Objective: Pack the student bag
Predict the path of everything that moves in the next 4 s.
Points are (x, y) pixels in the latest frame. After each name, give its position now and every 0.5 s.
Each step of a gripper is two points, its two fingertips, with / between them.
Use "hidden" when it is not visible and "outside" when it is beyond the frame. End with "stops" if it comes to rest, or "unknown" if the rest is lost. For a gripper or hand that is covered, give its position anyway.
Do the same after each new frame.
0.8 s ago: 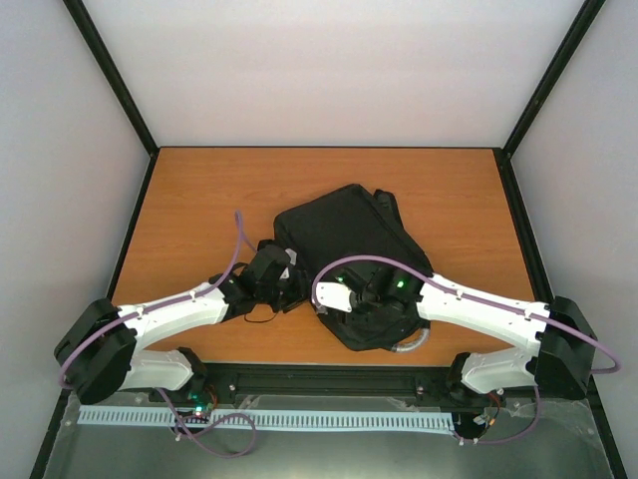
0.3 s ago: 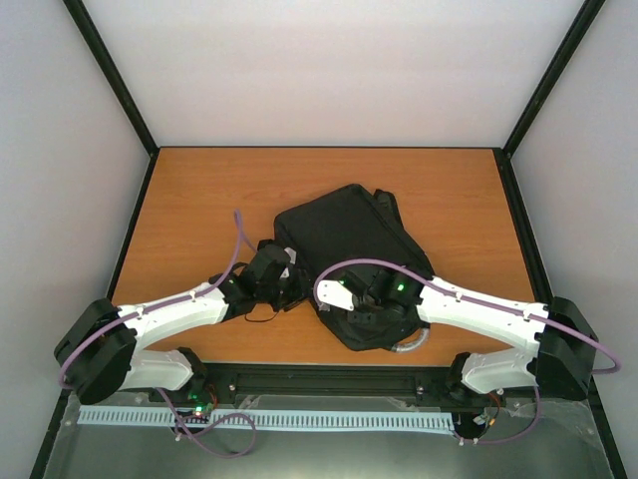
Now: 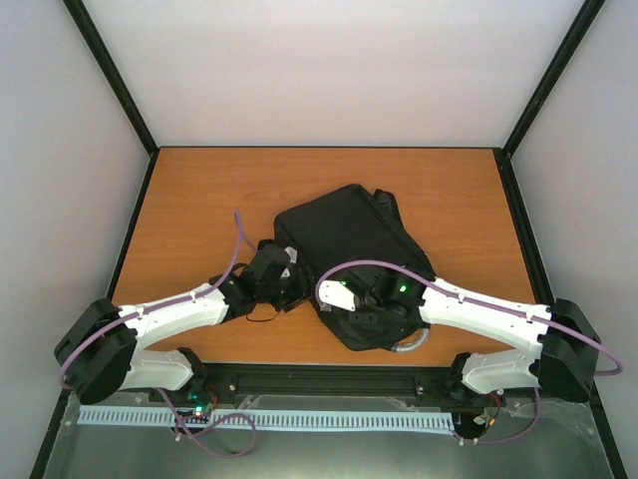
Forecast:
robot's left gripper: (311, 296)/(327, 286) (331, 295)/(332, 295) (328, 293)/(328, 292) (326, 293)/(326, 292) (324, 293)/(324, 293) (323, 292)/(324, 292) (294, 294)/(321, 286) (247, 260)/(285, 257) (219, 242)/(260, 246)
robot's right gripper: (347, 299)/(347, 299) (349, 299)/(349, 299) (365, 288)/(365, 288) (387, 273)/(387, 273) (410, 261)/(410, 261) (414, 257)/(414, 256) (420, 250)/(431, 236) (416, 247)/(447, 224) (422, 243)/(460, 234)

